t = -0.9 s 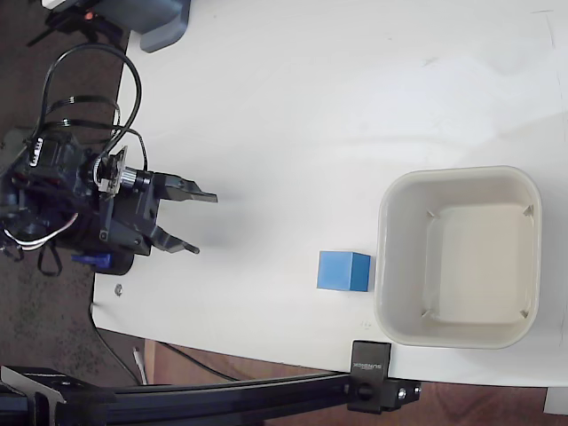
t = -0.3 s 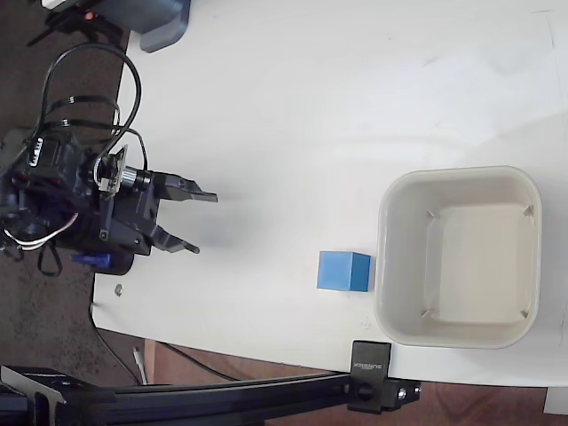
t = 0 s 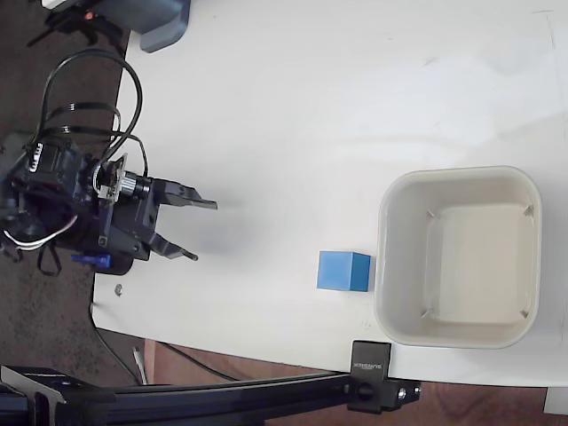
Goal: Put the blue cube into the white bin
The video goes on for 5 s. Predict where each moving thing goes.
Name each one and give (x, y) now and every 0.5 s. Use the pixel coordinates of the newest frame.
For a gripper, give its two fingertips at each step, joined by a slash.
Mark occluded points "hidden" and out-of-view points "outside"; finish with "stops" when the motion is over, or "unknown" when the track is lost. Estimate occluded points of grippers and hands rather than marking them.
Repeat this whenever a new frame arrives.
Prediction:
blue cube: (343, 271) (343, 271) (343, 271) (343, 271) (343, 271) (343, 271) (343, 271) (343, 271) (343, 271) (346, 265) (312, 241)
black robot gripper: (217, 206)/(197, 258) (197, 195)/(177, 254) (246, 183)/(225, 248) (290, 209)/(273, 274) (323, 222)/(309, 286) (336, 227)/(323, 291) (345, 235)/(332, 299) (354, 239)/(341, 301) (359, 244)/(349, 301) (357, 244)/(351, 288) (326, 217)/(319, 269)

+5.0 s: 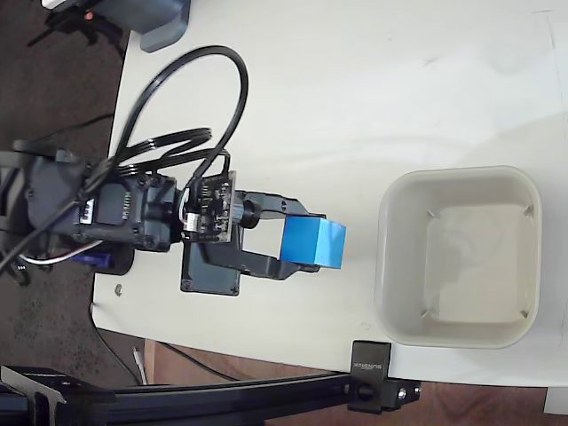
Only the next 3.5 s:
blue cube: (312, 241) (369, 229) (420, 241) (471, 257) (503, 263) stops
black robot gripper: (326, 217)/(319, 269) (382, 202)/(376, 258) (433, 212)/(426, 272) (395, 209)/(378, 277) (291, 192)/(269, 258) (218, 184)/(201, 238) (215, 188)/(197, 241) (215, 188)/(197, 241)

